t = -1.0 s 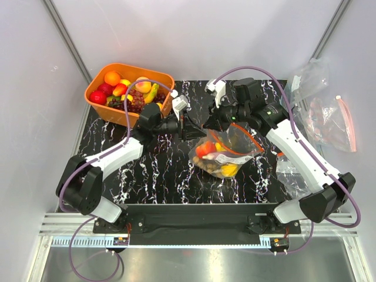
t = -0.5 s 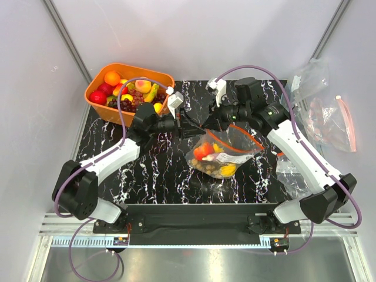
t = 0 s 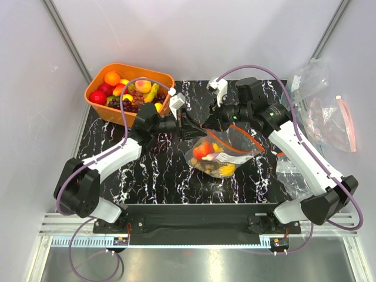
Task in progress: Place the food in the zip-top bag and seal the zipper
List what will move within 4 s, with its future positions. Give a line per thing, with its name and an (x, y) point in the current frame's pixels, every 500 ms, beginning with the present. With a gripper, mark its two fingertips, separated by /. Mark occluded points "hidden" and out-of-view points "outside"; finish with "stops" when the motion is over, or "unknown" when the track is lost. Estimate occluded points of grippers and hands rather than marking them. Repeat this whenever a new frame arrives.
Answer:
clear zip-top bag with food: (223, 152) (223, 152) (209, 147) (203, 145) (192, 140) (168, 133) (163, 127) stops
robot's left gripper: (207, 130)/(207, 133) (206, 131)/(206, 131) (191, 120)/(191, 120) (178, 119)/(178, 119) (168, 118)/(168, 118) (120, 120)/(137, 113) (121, 125)/(139, 120) (125, 145)/(144, 145) (128, 144)/(146, 146)
robot's right gripper: (203, 125)/(204, 124) (204, 126)/(205, 125) (211, 130)/(212, 129) (230, 138)/(231, 138) (227, 132)/(228, 132) (196, 108)/(211, 103) (223, 124)/(243, 121) (246, 149)/(266, 151) (247, 152)/(266, 154)

